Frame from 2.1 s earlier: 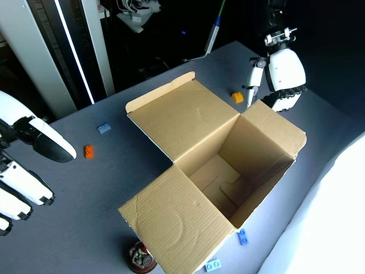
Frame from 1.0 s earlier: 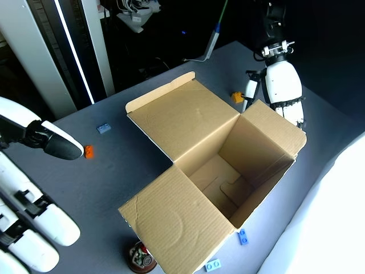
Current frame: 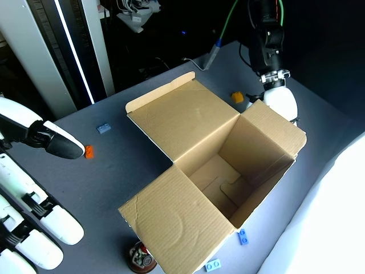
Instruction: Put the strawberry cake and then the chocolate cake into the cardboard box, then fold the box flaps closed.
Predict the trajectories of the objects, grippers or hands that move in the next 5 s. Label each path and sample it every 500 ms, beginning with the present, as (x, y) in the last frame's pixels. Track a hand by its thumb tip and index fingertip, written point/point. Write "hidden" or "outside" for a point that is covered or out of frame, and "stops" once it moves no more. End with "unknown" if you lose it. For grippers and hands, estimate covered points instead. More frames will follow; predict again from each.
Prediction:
strawberry cake: hidden hidden hidden hidden hidden hidden hidden hidden (286, 120) (302, 116) (317, 112)
right robot hand: (246, 127)/(275, 141) (248, 129)/(273, 142) (250, 130)/(271, 142) (251, 130)/(270, 142) (251, 130)/(269, 142) (251, 129)/(269, 141) (255, 127)/(275, 140) (260, 122)/(282, 138) (268, 119)/(290, 135) (282, 120)/(304, 133) (294, 119)/(316, 131)

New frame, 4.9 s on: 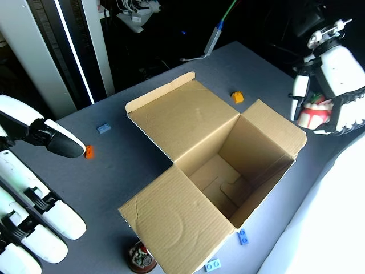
strawberry cake: (315, 113) (324, 108) (331, 101) (321, 101) (311, 100) (283, 97) (250, 97) (233, 117) (239, 135) (237, 147) (231, 159)
left robot hand: (84, 151)/(82, 233) (83, 152)/(82, 233) (83, 152)/(82, 233) (83, 152)/(81, 234) (83, 152)/(80, 235) (83, 152)/(80, 235) (83, 152)/(80, 233) (83, 151)/(80, 234) (85, 150)/(82, 234) (84, 150)/(80, 234) (81, 158)/(72, 240)
right robot hand: (293, 120)/(314, 132) (298, 118)/(322, 130) (302, 113)/(330, 125) (292, 114)/(320, 126) (282, 115)/(311, 126) (265, 108)/(281, 122) (234, 106)/(241, 119) (216, 120)/(220, 136) (224, 136)/(227, 154) (224, 145)/(226, 171) (223, 147)/(229, 189)

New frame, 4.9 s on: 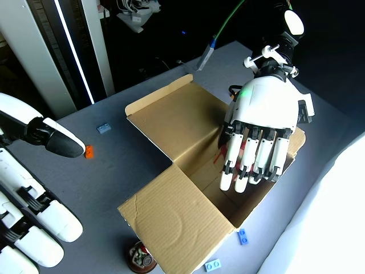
strawberry cake: (233, 156) (223, 169) (216, 176) (212, 176) stops
left robot hand: (84, 151)/(78, 235) (72, 185)/(50, 259) (66, 208)/(44, 273) (69, 213)/(67, 273) (83, 216)/(95, 273) (104, 218)/(126, 273) (125, 220)/(157, 273) (132, 223)/(159, 273) (139, 225)/(161, 273) (143, 228)/(161, 273) (143, 230)/(158, 272)
right robot hand: (221, 147)/(224, 189) (229, 145)/(247, 191) (240, 142)/(275, 190) (255, 135)/(313, 184) (263, 125)/(325, 172) (265, 113)/(321, 156) (267, 102)/(317, 140) (267, 100)/(309, 135) (267, 98)/(302, 131) (267, 96)/(297, 128) (266, 95)/(296, 127)

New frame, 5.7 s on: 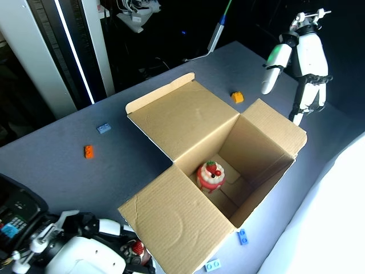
chocolate cake: (136, 253) (112, 254) (106, 257) (106, 259) (139, 229) (181, 186) hidden hidden hidden hidden hidden
left robot hand: (143, 233)/(153, 269) (118, 233)/(131, 272) (113, 234)/(128, 273) (112, 235)/(131, 273) (143, 208)/(171, 250) (180, 171)/(216, 205) (205, 159)/(243, 181) (221, 156)/(258, 173) (231, 152)/(267, 168) (231, 158)/(265, 173) (232, 155)/(272, 177)
right robot hand: (264, 93)/(294, 127) (272, 89)/(292, 126) (275, 86)/(290, 125) (276, 83)/(288, 124) (276, 83)/(286, 124) (271, 86)/(281, 122) (268, 88)/(279, 120) (267, 88)/(278, 119) (265, 88)/(276, 118) (258, 88)/(273, 115) (257, 90)/(273, 116)

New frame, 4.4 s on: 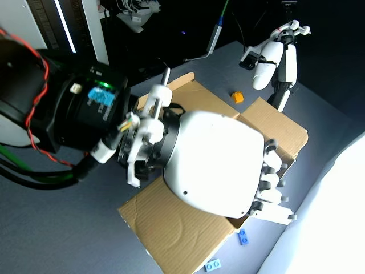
left robot hand: (231, 157)/(265, 172) (231, 160)/(265, 177) (237, 138)/(298, 179) (243, 134)/(317, 189) (247, 147)/(313, 227) (195, 187)/(236, 244) (143, 227)/(159, 261) (104, 256)/(99, 272) (114, 235)/(112, 263) (125, 215)/(124, 254) (140, 197)/(147, 248)
right robot hand: (258, 88)/(273, 115) (257, 90)/(273, 116) (259, 90)/(275, 116) (267, 86)/(279, 116) (272, 79)/(282, 114) (262, 74)/(266, 110) (252, 68)/(250, 106) (241, 66)/(234, 105) (227, 74)/(220, 114) (213, 83)/(206, 123) (211, 93)/(205, 132)

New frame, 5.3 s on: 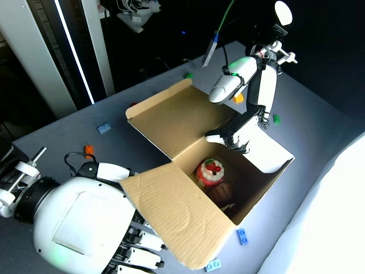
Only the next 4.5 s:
cardboard box: (206, 171) (207, 171) (207, 170) (210, 161) (211, 157) stops
left robot hand: (149, 186)/(163, 245) (153, 191)/(171, 247) (156, 196)/(180, 248) (167, 174)/(187, 221) (182, 157)/(203, 203) (190, 154)/(212, 203) (196, 151)/(219, 200) (202, 143)/(224, 188) (211, 135)/(233, 174) (224, 127)/(246, 160)
right robot hand: (212, 100)/(206, 138) (222, 98)/(216, 138) (232, 97)/(227, 138) (249, 91)/(241, 134) (239, 99)/(231, 137) (234, 103)/(226, 139) (243, 101)/(233, 137) (269, 94)/(254, 130) (281, 87)/(265, 121) (274, 83)/(262, 109)

